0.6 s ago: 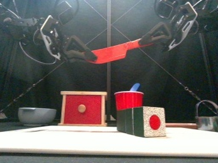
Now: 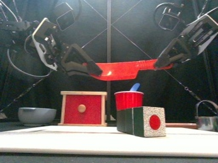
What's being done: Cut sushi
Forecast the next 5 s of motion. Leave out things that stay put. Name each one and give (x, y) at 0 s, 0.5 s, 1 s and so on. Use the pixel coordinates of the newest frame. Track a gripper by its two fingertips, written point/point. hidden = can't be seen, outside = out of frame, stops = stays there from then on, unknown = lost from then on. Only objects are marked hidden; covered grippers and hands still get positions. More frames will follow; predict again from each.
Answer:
red plastic knife: (124, 70) (129, 81) (135, 91) (138, 97) (138, 97) (137, 96) (136, 97) (137, 102) (136, 102) (134, 98) (137, 96)
toy sushi piece: (149, 121) (149, 121) (149, 121) (149, 121) (149, 121) (149, 121) (149, 121) (148, 121) (145, 121) (139, 121) (135, 121)
toy sushi piece: (140, 121) (140, 121) (140, 121) (140, 121) (140, 121) (140, 121) (140, 121) (140, 121) (138, 121) (134, 121) (132, 120)
toy sushi piece: (134, 120) (134, 120) (134, 120) (134, 120) (134, 120) (134, 120) (134, 120) (134, 120) (132, 120) (130, 120) (129, 120)
toy sushi piece: (128, 120) (128, 120) (128, 120) (128, 120) (128, 120) (128, 120) (128, 120) (128, 120) (127, 120) (125, 120) (124, 120)
left gripper: (102, 73)/(100, 74) (107, 83)/(105, 84) (112, 94)/(110, 95) (115, 100)/(113, 101) (114, 100)/(112, 101) (114, 99)/(112, 100) (113, 101)/(111, 102) (113, 106)/(111, 107) (111, 105)/(109, 106) (108, 100)/(106, 101) (110, 97)/(108, 98)
right gripper: (155, 66)/(155, 68) (162, 78)/(161, 79) (169, 90)/(167, 91) (173, 96)/(171, 98) (173, 96)/(170, 97) (172, 95)/(170, 97) (171, 95)/(169, 97) (173, 102)/(170, 103) (172, 103)/(169, 104) (169, 101)/(167, 102) (172, 98)/(169, 99)

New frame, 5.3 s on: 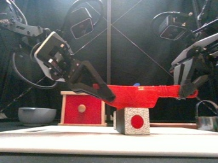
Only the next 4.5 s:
red plastic knife: (142, 96) (140, 96) (140, 105) (140, 98) (139, 91) (140, 93) (142, 96) (144, 108) (143, 111) (138, 68)
left gripper: (115, 99)/(113, 100) (113, 100)/(111, 101) (112, 110)/(110, 111) (113, 102)/(111, 103) (113, 94)/(111, 95) (114, 96)/(112, 97) (115, 101)/(113, 102) (115, 115)/(113, 116) (113, 117)/(111, 118) (111, 67)/(109, 69)
right gripper: (180, 96)/(176, 97) (178, 96)/(174, 97) (179, 104)/(174, 104) (179, 99)/(174, 99) (179, 94)/(174, 94) (182, 94)/(176, 94) (185, 95)/(179, 95) (190, 107)/(182, 107) (191, 111)/(183, 111) (178, 71)/(174, 73)

